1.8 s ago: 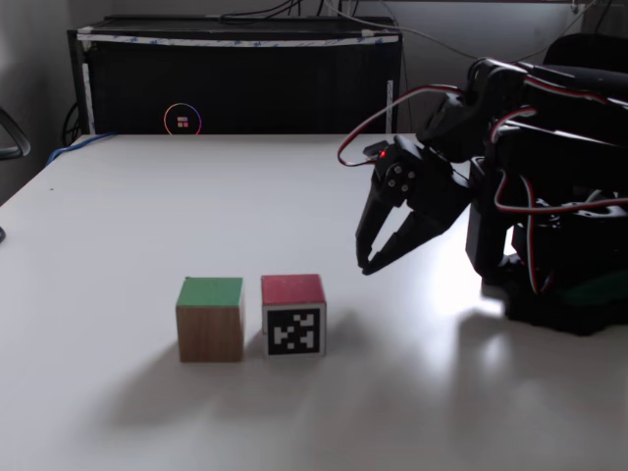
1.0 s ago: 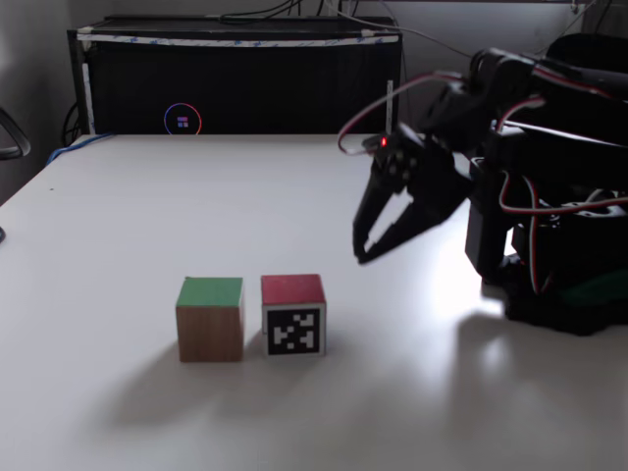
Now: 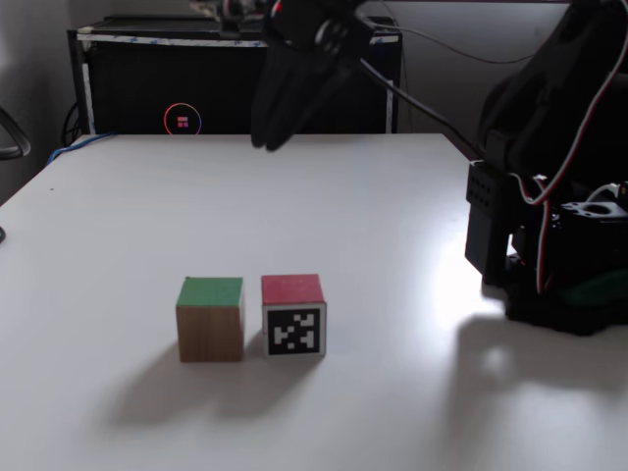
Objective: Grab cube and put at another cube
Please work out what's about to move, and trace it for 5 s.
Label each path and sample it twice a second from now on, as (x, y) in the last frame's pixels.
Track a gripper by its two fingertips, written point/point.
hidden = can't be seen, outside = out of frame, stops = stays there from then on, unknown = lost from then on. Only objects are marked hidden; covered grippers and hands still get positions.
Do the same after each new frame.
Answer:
wooden cube with green top: (211, 319) (211, 319) (211, 319) (211, 319) (211, 319) (211, 319) (211, 319) (211, 318) (215, 316) (223, 271) (250, 223)
gripper: (266, 153)/(258, 152) (266, 151)/(245, 160) (263, 179)/(241, 205) (245, 215)/(228, 252) (222, 250)/(203, 293) (224, 262)/(206, 305) (230, 280)/(213, 324) (224, 298)/(206, 343) (214, 305)/(199, 335) (228, 264)/(213, 290) (250, 210)/(236, 230)

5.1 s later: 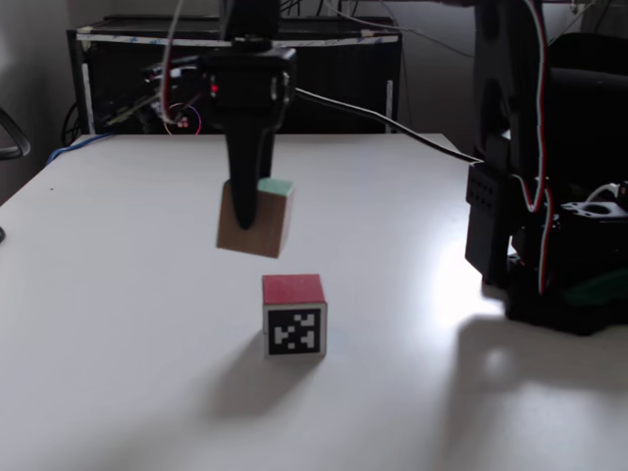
wooden cube with green top: (256, 217) (297, 223) (295, 237) (293, 251) (294, 256) (295, 261) stops
gripper: (257, 209)/(245, 229) (296, 213)/(288, 234) (296, 226)/(289, 249) (294, 239)/(287, 263) (298, 246)/(291, 271) (297, 249)/(288, 283) (296, 226)/(281, 259) (314, 188)/(293, 184) (257, 215)/(257, 215) (257, 229)/(257, 229) (299, 237)/(299, 237)

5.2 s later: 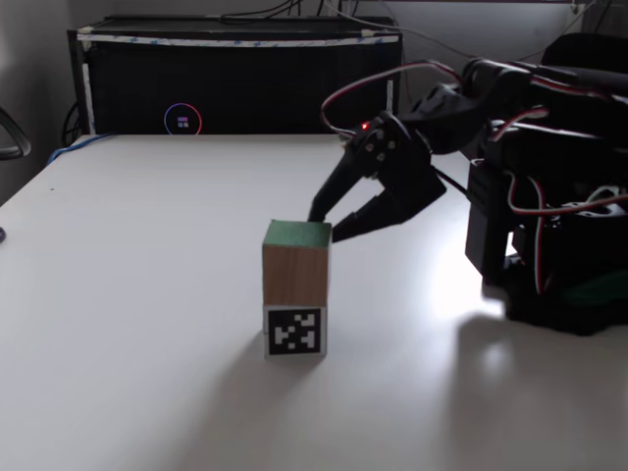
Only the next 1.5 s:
gripper: (310, 242)/(310, 242) (361, 271)/(361, 271) stops

